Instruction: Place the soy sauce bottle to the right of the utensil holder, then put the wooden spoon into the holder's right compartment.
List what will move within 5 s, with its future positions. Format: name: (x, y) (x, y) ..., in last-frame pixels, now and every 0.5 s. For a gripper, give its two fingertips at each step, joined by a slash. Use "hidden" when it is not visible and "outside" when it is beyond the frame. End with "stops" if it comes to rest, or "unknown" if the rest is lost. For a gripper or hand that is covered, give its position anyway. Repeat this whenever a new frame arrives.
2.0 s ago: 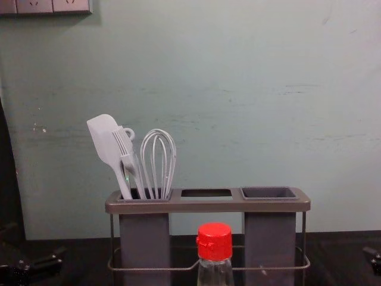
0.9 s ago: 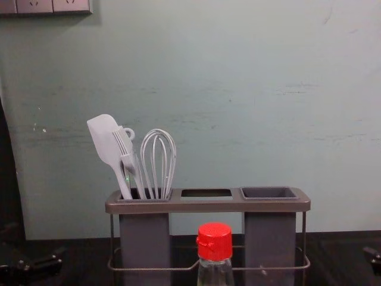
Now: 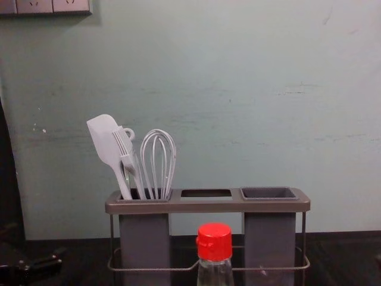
soy sauce bottle with red cap: (215, 259) (215, 259) (215, 259) (215, 259) (215, 259) (215, 259) (216, 257) (225, 241) (303, 237) (376, 260) (373, 243)
robot's right gripper: outside outside (310, 285)/(365, 250) (218, 284)/(275, 246) (177, 255)/(234, 225) (181, 246)/(227, 223) (188, 241)/(210, 230) (200, 193)/(223, 185) (287, 181)/(307, 175) outside (372, 158)/outside

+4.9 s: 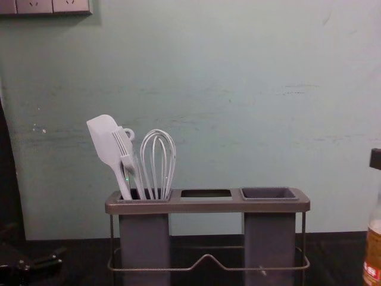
soy sauce bottle with red cap: (375, 245) (358, 231) (348, 235) (343, 237) (339, 239) (335, 241) (329, 241) stops
robot's right gripper: (376, 158)/outside (341, 168)/(358, 164) (334, 177)/(350, 173) (332, 182)/(349, 178) (330, 186)/(346, 183) (323, 188)/(344, 183) (324, 163)/(364, 154) (327, 188)/(371, 173) (330, 206)/(375, 185) (329, 208)/(374, 187) (315, 250)/(360, 222)

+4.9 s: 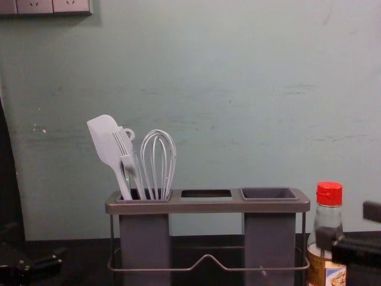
robot's right gripper: (321, 235)/(366, 208) outside outside outside outside outside outside outside outside outside/(304, 270) (307, 116)/(352, 105)

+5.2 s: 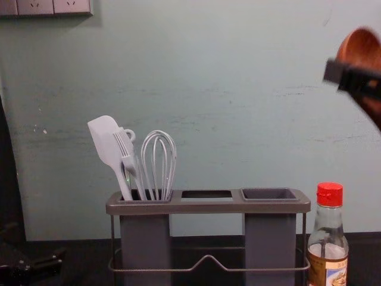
wooden spoon: (366, 83) (370, 68) (369, 70) (329, 92) (280, 83) (263, 99) (263, 132) (264, 165) (261, 182) (257, 193) (255, 198)
robot's right gripper: (331, 71)/(379, 64) (341, 60)/outside (339, 62)/outside (279, 43)/(323, 37) (240, 30)/(279, 26) (227, 48)/(264, 44) (229, 87)/(265, 81) (234, 123)/(269, 115) (231, 137)/(266, 127) (231, 118)/(273, 107) outside

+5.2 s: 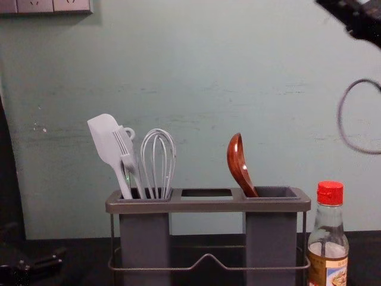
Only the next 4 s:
robot's right gripper: outside (358, 43)/outside (358, 140)/outside (355, 200)/outside (358, 221)/outside stops

